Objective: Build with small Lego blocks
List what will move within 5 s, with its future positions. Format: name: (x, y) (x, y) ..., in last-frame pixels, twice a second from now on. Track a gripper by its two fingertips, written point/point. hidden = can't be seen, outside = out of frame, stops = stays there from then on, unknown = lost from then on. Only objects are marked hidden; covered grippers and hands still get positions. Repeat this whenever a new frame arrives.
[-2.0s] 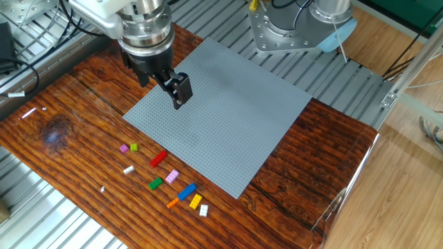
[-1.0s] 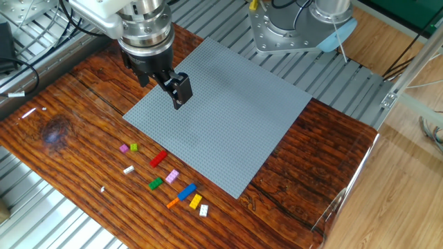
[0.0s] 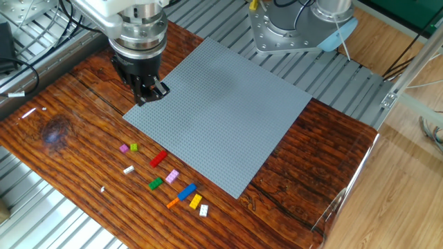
gripper: (143, 102)/(143, 101) (142, 103)/(141, 102) (151, 111)/(151, 111) (167, 120)/(166, 119) (169, 122)/(169, 122) (169, 123)/(168, 123) (180, 119)/(179, 118) (189, 122)/(185, 120) (193, 158)/(184, 155) (193, 192)/(184, 188) (196, 213)/(187, 208)

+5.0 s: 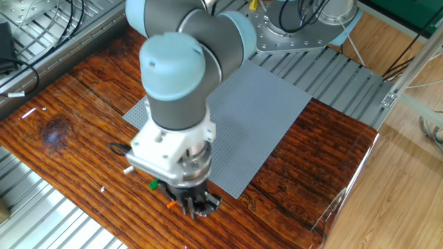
gripper: (197, 214)/(188, 210) (207, 218)/(196, 213) (209, 214)/(200, 210) (210, 200)/(199, 195) (217, 211)/(203, 206) (219, 218)/(205, 212) (214, 218)/(201, 213) (212, 218)/(200, 213) stops

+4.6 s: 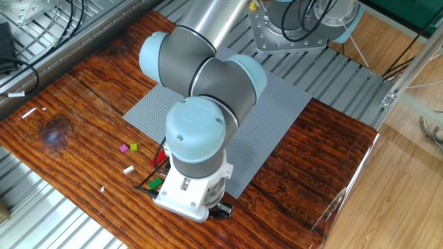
white rectangular Lego brick: hidden hidden hidden (204, 210) (204, 210) (213, 199) (227, 185) (230, 183) (232, 185) stops
gripper: (210, 216)/(198, 212) (210, 216)/(198, 211) (211, 213)/(199, 209) (210, 213)/(200, 209) (208, 213)/(201, 210) (210, 205)/(208, 204) (227, 188)/(226, 187) (233, 184)/(233, 184) (233, 187)/(232, 186) stops

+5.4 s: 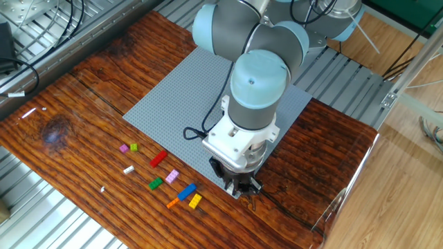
gripper: (233, 190)/(232, 189) (233, 191)/(233, 190) (231, 188)/(231, 188) (246, 192)/(230, 182) (244, 189)/(230, 181) (237, 186)/(237, 185) (230, 187)/(229, 186) (219, 201)/(199, 190) (209, 207)/(185, 194) (209, 208)/(190, 196) (209, 207)/(193, 196)

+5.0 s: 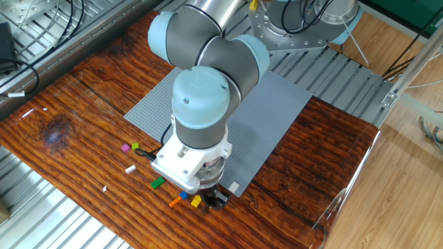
yellow Lego brick: (197, 200) (197, 200) (197, 200) (197, 200) (197, 200) (198, 199) (198, 199) (216, 186) (225, 179) stops
gripper: (209, 207)/(193, 196) (208, 205)/(193, 195) (207, 205)/(193, 195) (206, 205)/(193, 196) (204, 205)/(194, 197) (202, 204)/(194, 199) (202, 201)/(197, 198) (218, 188)/(216, 186) (229, 181)/(227, 179) stops

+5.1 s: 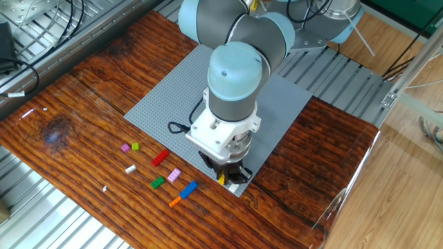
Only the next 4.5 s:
gripper: (226, 180)/(224, 179) (226, 180)/(224, 179) (227, 181)/(225, 179) (228, 182)/(225, 180) (235, 186)/(222, 178) (235, 184)/(221, 176) (236, 182)/(222, 174) (235, 179)/(227, 175) (229, 177)/(228, 177) (226, 179)/(226, 179)

